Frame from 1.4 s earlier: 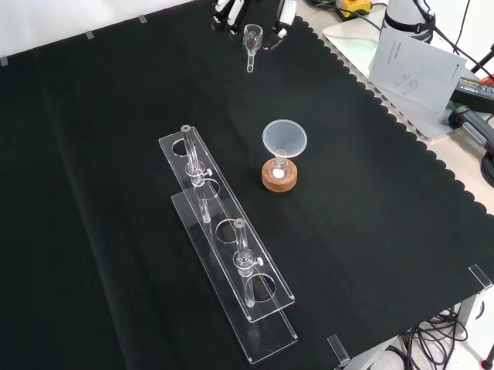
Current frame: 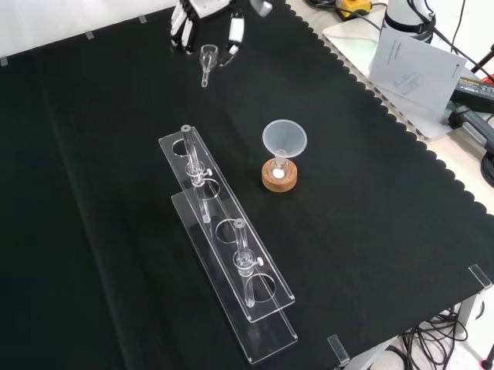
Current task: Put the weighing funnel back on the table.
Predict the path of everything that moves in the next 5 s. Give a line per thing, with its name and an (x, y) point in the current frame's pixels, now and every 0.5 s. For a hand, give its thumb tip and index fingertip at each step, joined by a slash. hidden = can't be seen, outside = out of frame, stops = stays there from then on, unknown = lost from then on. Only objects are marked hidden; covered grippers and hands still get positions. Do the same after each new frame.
glass weighing funnel: (208, 62) (197, 81) (187, 101) (178, 118) (175, 124) (172, 130) (170, 136) (172, 141) (176, 145) stops
five-fingered robot hand: (220, 65)/(190, 55) (209, 84)/(180, 76) (198, 103)/(169, 97) (188, 120)/(161, 115) (185, 126)/(158, 122) (182, 131)/(155, 129) (181, 136)/(153, 134) (184, 140)/(155, 139) (189, 143)/(154, 144) (197, 139)/(147, 144) (201, 128)/(145, 131)

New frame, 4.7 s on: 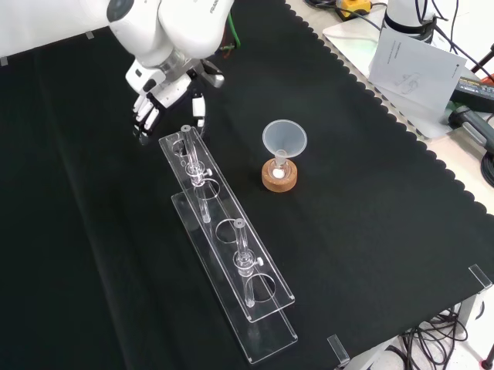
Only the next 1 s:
five-fingered robot hand: (201, 138)/(144, 144) (201, 121)/(146, 122) (212, 103)/(154, 99)

